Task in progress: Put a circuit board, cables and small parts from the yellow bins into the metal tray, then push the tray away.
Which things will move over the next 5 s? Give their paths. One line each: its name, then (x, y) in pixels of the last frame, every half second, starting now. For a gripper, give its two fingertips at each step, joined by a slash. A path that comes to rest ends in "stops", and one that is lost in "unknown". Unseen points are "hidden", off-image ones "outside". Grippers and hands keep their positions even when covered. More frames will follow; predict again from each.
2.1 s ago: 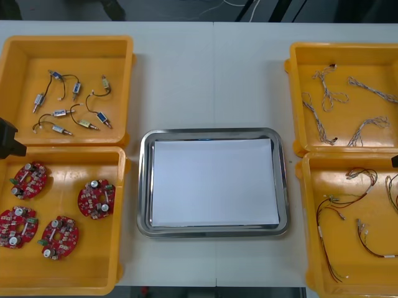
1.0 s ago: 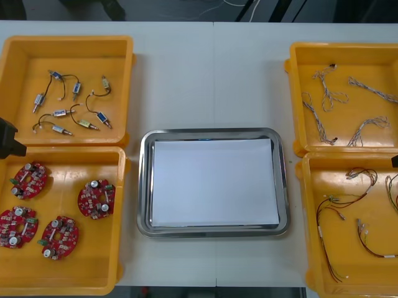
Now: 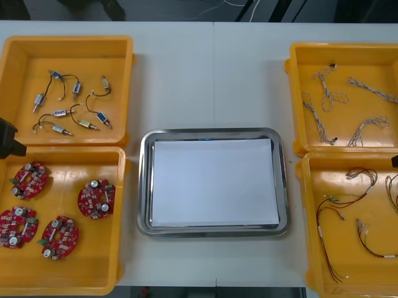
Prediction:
left gripper: (17, 130)/(25, 153) (17, 130)/(25, 153) (17, 130)/(25, 153) (17, 130)/(25, 153) (17, 133)/(25, 156) (16, 141)/(24, 163) (16, 142)/(24, 165) (11, 143)/(18, 165) (1, 148)/(7, 167) (12, 179)/(1, 199) (27, 188)/(11, 213)
right gripper: (392, 160)/(397, 180) (392, 160)/(397, 180) (392, 160)/(397, 180) (392, 160)/(397, 180) (393, 160)/(397, 180) (394, 159)/(397, 179) (384, 181)/(397, 194) (366, 200)/(381, 212) (353, 210)/(367, 223) (348, 217)/(362, 232) (348, 221)/(361, 236)

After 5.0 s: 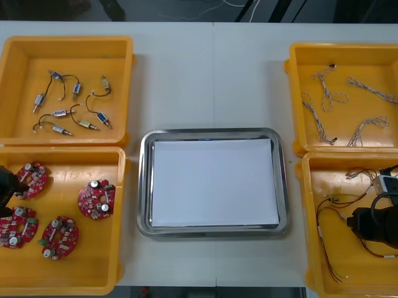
round red circuit board: (60, 238) (60, 238) (60, 238) (60, 238) (60, 238) (60, 238) (60, 238) (60, 239) (59, 245) (51, 240) (44, 231)
multicoloured wire harness: (382, 250) (382, 250) (382, 250) (382, 250) (382, 250) (384, 241) (379, 223) (375, 215) (369, 214) stops
left gripper: (27, 188)/(11, 213) (37, 212)/(19, 237) (42, 219)/(25, 243) (44, 226)/(27, 250) (49, 229)/(34, 252) (51, 233)/(35, 255) (51, 234)/(36, 256) (51, 236)/(39, 254) (49, 241)/(45, 248) (41, 235)/(36, 242) (35, 224)/(30, 231)
right gripper: (348, 221)/(361, 236) (346, 222)/(358, 239) (349, 225)/(355, 236) (351, 229)/(354, 234) (353, 232)/(355, 235) (359, 219)/(361, 222) (354, 199)/(357, 203) (350, 188)/(354, 193) (346, 182)/(359, 198) (362, 185)/(377, 200) (376, 190)/(392, 204)

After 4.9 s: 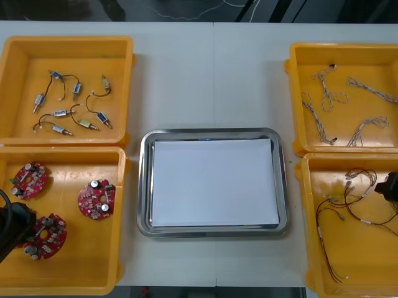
round red circuit board: (45, 237) (42, 209) (49, 184) (96, 171) (144, 165) (168, 180) (179, 186) (178, 193) (178, 199) stops
multicoloured wire harness: (369, 214) (369, 214) (369, 214) (369, 214) (369, 214) (369, 214) (369, 214) (370, 217) (374, 220) (390, 206) (394, 196)
left gripper: (35, 230)/(30, 237) (33, 198)/(28, 205) (42, 170)/(37, 175) (93, 154)/(87, 158) (144, 149)/(137, 151) (169, 165)/(162, 167) (179, 172)/(173, 174) (179, 180)/(173, 182) (179, 186)/(172, 188) (184, 185)/(167, 191) (188, 182)/(162, 191)
right gripper: (376, 188)/(392, 201) (376, 198)/(391, 217) (375, 206)/(387, 230) (366, 206)/(374, 230) (358, 204)/(365, 229) (359, 206)/(365, 231) (356, 207)/(363, 232) (361, 216)/(365, 230) (371, 223)/(373, 227) outside outside

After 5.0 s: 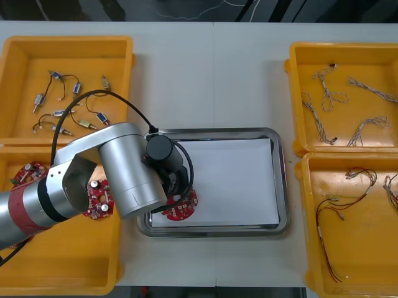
multicoloured wire harness: (394, 196) (392, 186) (387, 152) (358, 151) (320, 156) (282, 170) (260, 182) (245, 194) (240, 201) (239, 204) (239, 204)
left gripper: (188, 182)/(162, 191) (174, 161)/(146, 174) (123, 132)/(96, 145) (69, 110)/(44, 128) (45, 99)/(19, 117) (36, 101)/(13, 119) (38, 101)/(16, 118) (43, 104)/(22, 120) (50, 106)/(29, 120) (60, 110)/(39, 121) (68, 117)/(47, 127)
right gripper: outside outside outside (360, 147)/(363, 151) (327, 152)/(330, 155) (291, 161)/(293, 165) (273, 175)/(275, 179) (256, 186)/(258, 190) (249, 192)/(251, 196) (247, 191)/(249, 202) (246, 179)/(248, 205)

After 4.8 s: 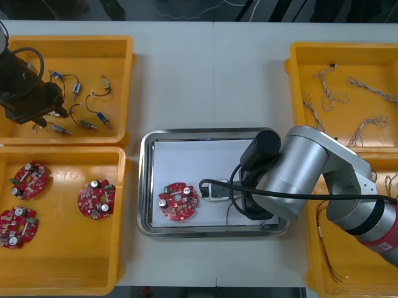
small solenoid with black lead: (57, 129) (57, 129) (57, 129) (57, 129) (57, 129) (58, 127) (58, 124) (53, 113) (41, 102) (48, 82) (80, 80)
left gripper: (67, 115)/(45, 125) (69, 120)/(49, 130) (68, 126)/(48, 135) (68, 128)/(50, 135) (67, 130)/(53, 135) (64, 130)/(56, 133) (64, 127)/(56, 130) (59, 116)/(50, 119) (48, 105)/(38, 108) (56, 86)/(45, 88) (87, 83)/(76, 86)
right gripper: (247, 184)/(248, 209) (245, 172)/(247, 199) (254, 138)/(256, 165) (280, 111)/(288, 132) (305, 84)/(320, 98) (355, 70)/(368, 81) (373, 82)/(389, 92) (379, 90)/(397, 101) (378, 101)/(397, 111) (371, 106)/(393, 116) (360, 111)/(381, 123)

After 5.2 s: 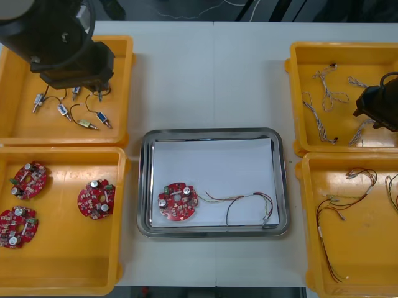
small solenoid with black lead: (97, 84) (135, 119) (154, 140) (165, 157) (167, 160) (168, 160) (169, 159) stops
bundled white twisted cable: (368, 129) (368, 129) (365, 128) (362, 127) (366, 118) (372, 104) (378, 90) (345, 84) (308, 86) (274, 96) (264, 108)
left gripper: (105, 88)/(94, 90) (142, 122)/(132, 124) (161, 143)/(151, 145) (170, 160)/(161, 162) (174, 162)/(162, 164) (176, 160)/(160, 164) (178, 159)/(159, 164) (171, 143)/(146, 152) (142, 119)/(116, 130) (101, 102)/(77, 115) (86, 93)/(64, 110)
right gripper: (355, 114)/(375, 127) (351, 122)/(370, 135) (354, 125)/(364, 132) (356, 127)/(360, 131) (360, 118)/(365, 122) (367, 101)/(371, 104) (373, 84)/(377, 87) (339, 80)/(344, 83) (303, 86)/(308, 89) (270, 100)/(274, 103) (260, 112)/(264, 115)

